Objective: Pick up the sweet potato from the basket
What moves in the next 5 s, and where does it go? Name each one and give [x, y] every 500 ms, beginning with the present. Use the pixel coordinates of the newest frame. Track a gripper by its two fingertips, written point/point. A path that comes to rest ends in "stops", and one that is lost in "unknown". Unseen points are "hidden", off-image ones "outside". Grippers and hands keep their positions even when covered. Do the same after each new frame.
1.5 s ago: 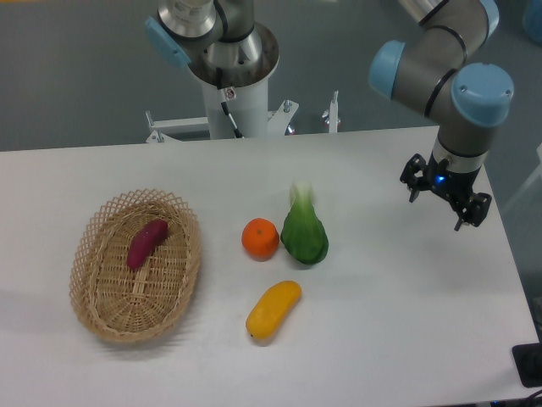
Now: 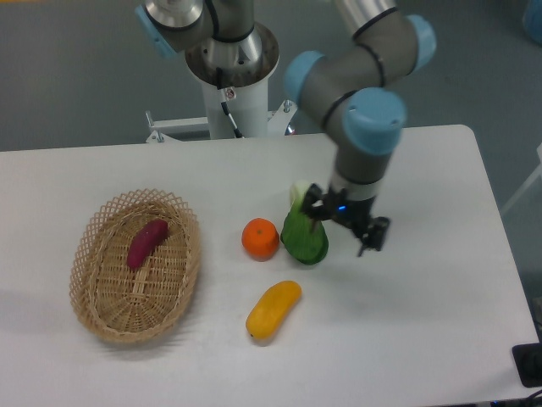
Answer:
purple sweet potato: [147, 243] [147, 243] [147, 243] [147, 243] [147, 243] [150, 243] [172, 254] [195, 264] [266, 251] [350, 232] [434, 213]
gripper: [361, 250]/[317, 228] [279, 261]/[237, 239] [207, 254]/[164, 235] [175, 261]/[134, 244] [169, 260]/[128, 245] [154, 257]/[138, 251] [148, 257]/[145, 256] [187, 275]/[184, 274] [271, 271]/[268, 271] [371, 237]/[368, 236] [434, 222]/[433, 221]

